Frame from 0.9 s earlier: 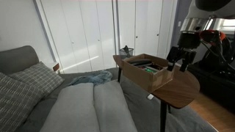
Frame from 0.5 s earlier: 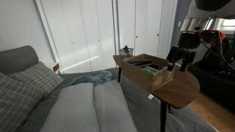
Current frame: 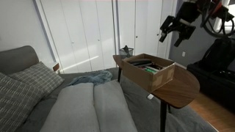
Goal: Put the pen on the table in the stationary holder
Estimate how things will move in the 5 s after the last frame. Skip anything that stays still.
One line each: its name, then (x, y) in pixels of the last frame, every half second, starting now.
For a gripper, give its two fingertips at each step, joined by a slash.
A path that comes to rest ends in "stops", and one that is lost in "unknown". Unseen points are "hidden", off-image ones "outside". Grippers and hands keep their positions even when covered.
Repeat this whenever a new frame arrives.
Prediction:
gripper: (175, 47)/(162, 42) (182, 32)/(168, 28) (183, 40)/(169, 36) (184, 40)/(170, 37) (170, 48)/(158, 45) (158, 53)/(147, 52) (156, 53)/(146, 52) (149, 60)/(140, 58) (145, 60)/(142, 59) (146, 59)/(144, 59) (146, 41)/(145, 41)

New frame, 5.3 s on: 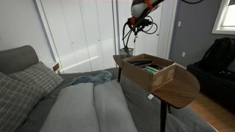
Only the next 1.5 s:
pen: (136, 38) (130, 42) (127, 46) (127, 49)
gripper: (136, 34)/(135, 34) (128, 35)/(127, 35) (127, 38)/(126, 38) (128, 39)/(124, 40)

